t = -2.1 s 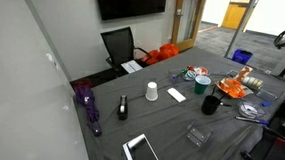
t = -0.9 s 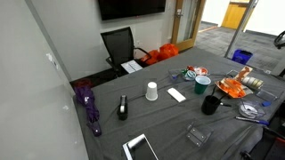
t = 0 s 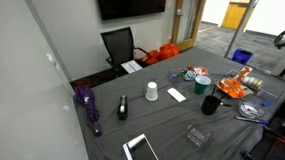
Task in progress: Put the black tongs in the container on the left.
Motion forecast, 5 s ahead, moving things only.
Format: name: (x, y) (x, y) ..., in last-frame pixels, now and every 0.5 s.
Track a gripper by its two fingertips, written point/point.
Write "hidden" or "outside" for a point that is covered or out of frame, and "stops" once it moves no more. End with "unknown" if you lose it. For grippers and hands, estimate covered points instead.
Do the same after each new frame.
gripper: outside outside outside outside outside outside/(282, 80) (265, 69)/(257, 74) (253, 74)/(243, 73) (249, 76)/(239, 74) (249, 76)/(239, 74) (243, 78)/(232, 76)

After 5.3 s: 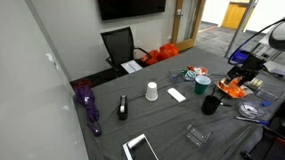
black tongs: (214, 100) (214, 100) (214, 100) (214, 100) (214, 100) (214, 100) (214, 99) (214, 98) (213, 92) (214, 87) (215, 95)
gripper: (238, 85)/(227, 83) (234, 89)/(223, 88) (235, 92)/(221, 88) (235, 95)/(220, 90) (232, 95)/(221, 91) (228, 94)/(225, 93) (227, 93)/(226, 93) (227, 91)/(227, 91) (227, 85)/(227, 85) (228, 81)/(228, 81) (228, 87)/(228, 87)

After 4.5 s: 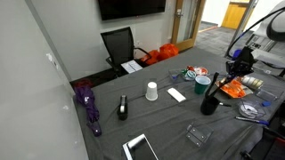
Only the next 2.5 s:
black tongs: (214, 87) (215, 94) (213, 106) (205, 119) (202, 124) (200, 129)
gripper: (228, 81)/(228, 81) (228, 86)/(228, 86) (224, 100)/(224, 100) (216, 111)/(215, 111) (214, 120)/(213, 119) (216, 118)/(209, 117)

